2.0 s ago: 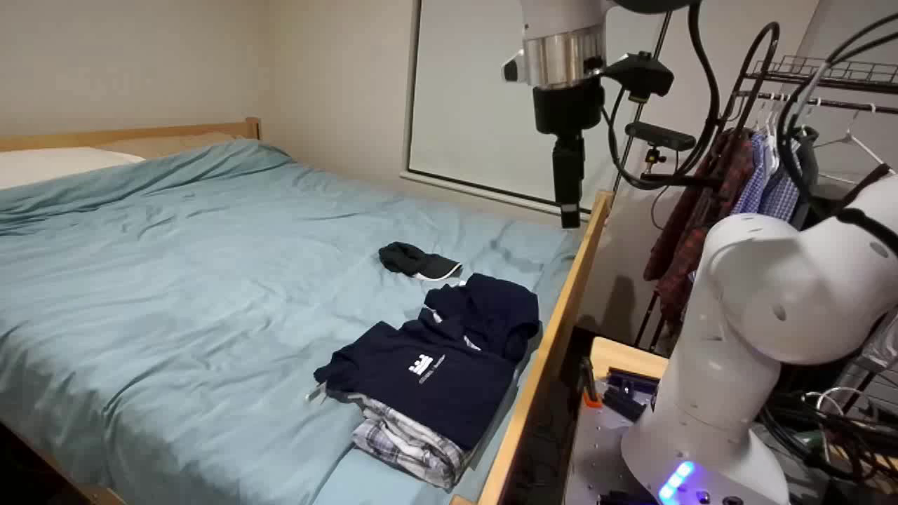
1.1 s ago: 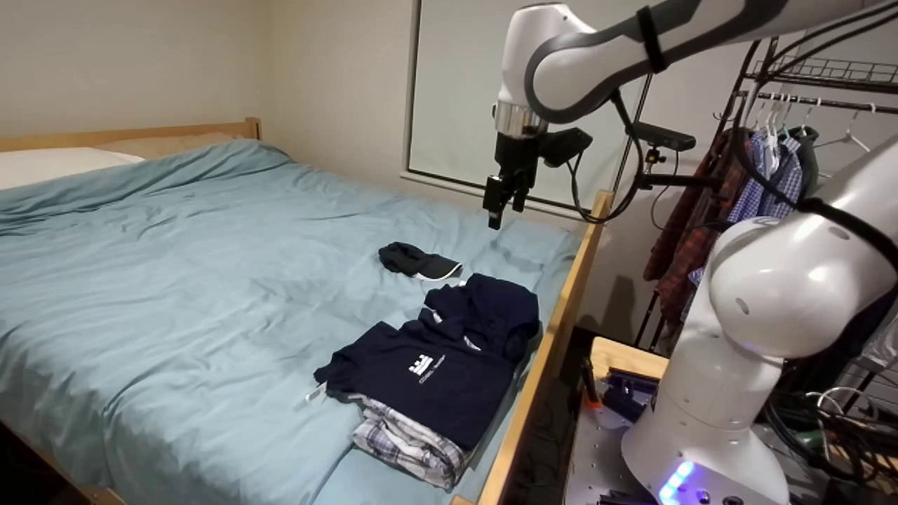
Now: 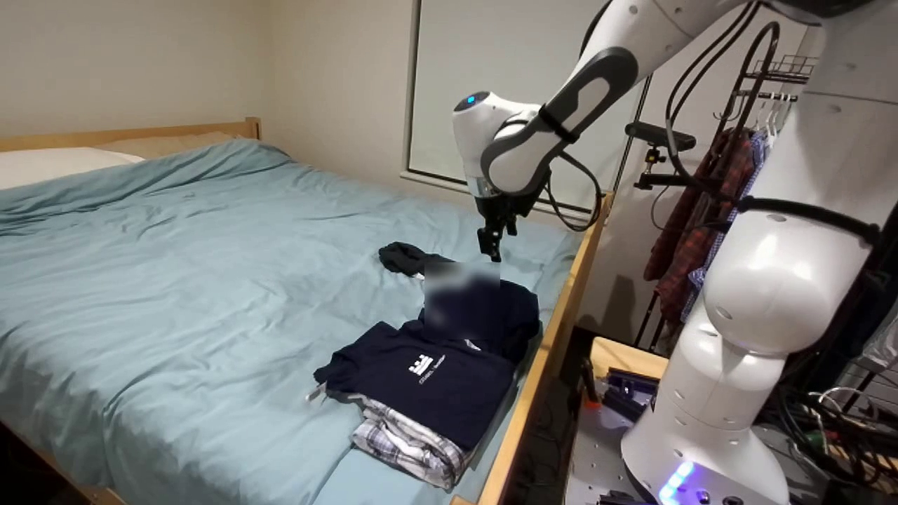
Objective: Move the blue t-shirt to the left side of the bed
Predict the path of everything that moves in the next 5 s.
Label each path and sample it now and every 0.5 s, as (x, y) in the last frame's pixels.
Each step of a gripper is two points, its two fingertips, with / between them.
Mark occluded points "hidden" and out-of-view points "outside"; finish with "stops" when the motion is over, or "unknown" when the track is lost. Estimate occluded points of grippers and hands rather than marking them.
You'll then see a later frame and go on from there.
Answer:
navy blue t-shirt: (483, 316) (483, 316) (482, 316) (481, 317) (478, 319) (479, 320) (480, 317) (443, 293) (375, 224) (300, 240) (295, 279)
gripper: (512, 234)/(497, 258) (497, 258)/(485, 282) (501, 263)/(486, 286) (504, 269)/(488, 290) (477, 286)/(465, 306) (483, 295)/(473, 309) (480, 298)/(477, 303) (437, 270)/(436, 274) (372, 198)/(370, 202) (283, 202)/(281, 207) (302, 255)/(301, 257)

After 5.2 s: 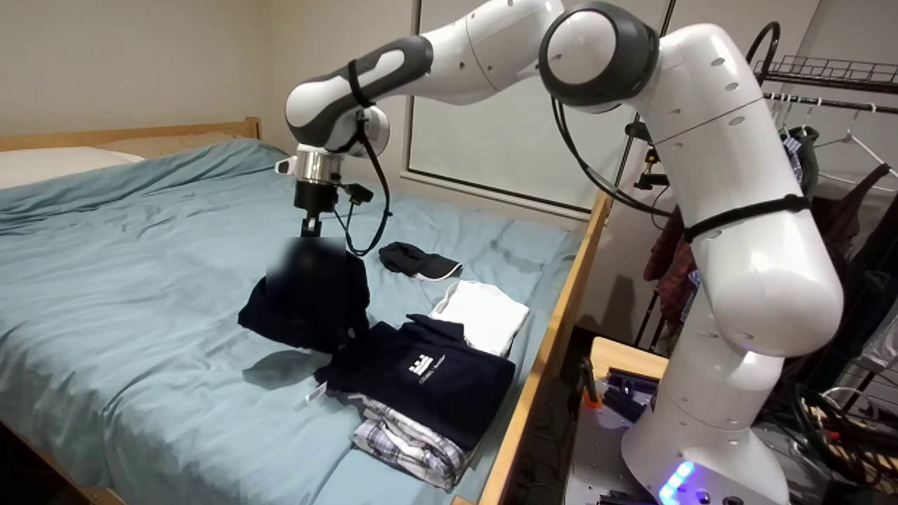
navy blue t-shirt: (307, 299) (299, 312) (288, 309) (281, 309) (285, 305) (288, 301) (284, 302) (269, 311) (254, 319) (257, 324) (278, 326)
gripper: (306, 273)/(306, 275) (300, 285)/(300, 285) (286, 282)/(283, 282) (280, 281)/(274, 281) (306, 278)/(301, 280) (287, 273)/(282, 275) (266, 282)/(260, 283) (217, 286)/(210, 284) (220, 287)/(213, 284) (267, 295)/(261, 295) (276, 295)/(266, 296)

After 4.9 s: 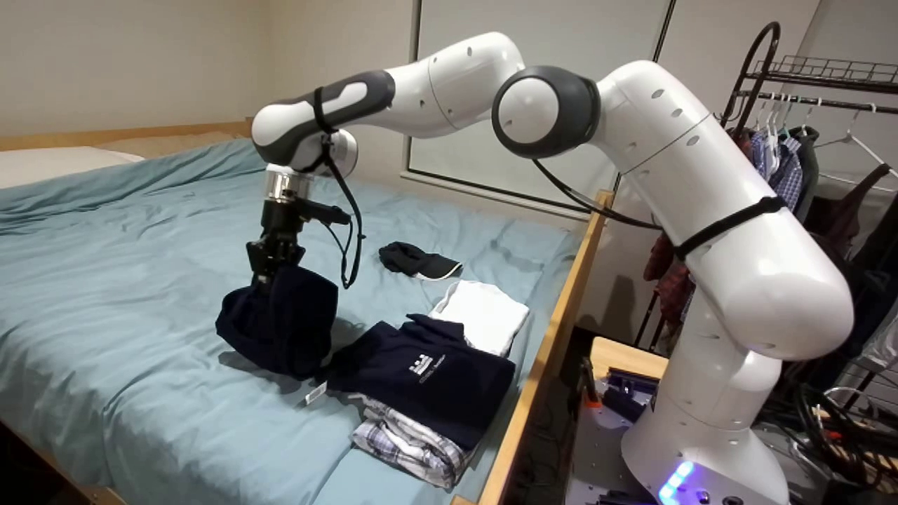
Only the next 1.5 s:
navy blue t-shirt: (279, 323) (273, 349) stops
gripper: (275, 294)/(267, 295) (282, 288)/(257, 290) (278, 282)/(244, 285) (335, 260)/(310, 269)

